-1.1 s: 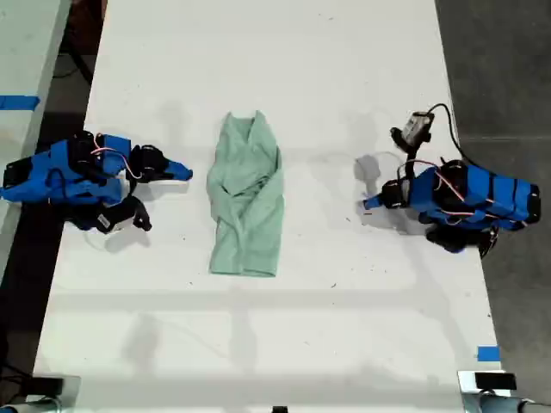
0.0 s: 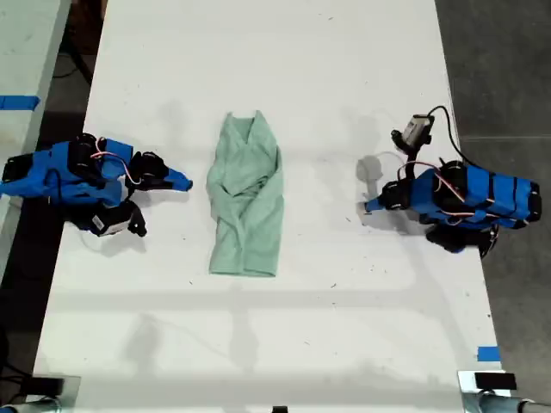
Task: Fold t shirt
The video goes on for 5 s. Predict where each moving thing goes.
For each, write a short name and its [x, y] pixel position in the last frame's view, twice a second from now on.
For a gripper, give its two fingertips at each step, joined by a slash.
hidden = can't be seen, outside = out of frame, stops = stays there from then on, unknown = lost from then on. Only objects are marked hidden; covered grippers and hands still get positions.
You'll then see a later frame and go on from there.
mint green t-shirt: [246, 196] [246, 196] [246, 196] [244, 200] [245, 213] [249, 194] stops
robot's left gripper: [190, 191]/[190, 191] [183, 216]/[183, 216] [222, 252]/[234, 255] [227, 265]/[228, 265] [230, 255]/[230, 255] [214, 162]/[236, 163] [177, 138]/[192, 133] [194, 215]/[194, 214] [182, 226]/[184, 229] stops
robot's right gripper: [369, 209]/[369, 209] [358, 216]/[358, 216] [284, 245]/[267, 250] [273, 260]/[271, 261] [271, 246]/[270, 246] [284, 151]/[264, 156] [352, 140]/[341, 141] [380, 228]/[378, 229] [372, 234]/[372, 235] stops

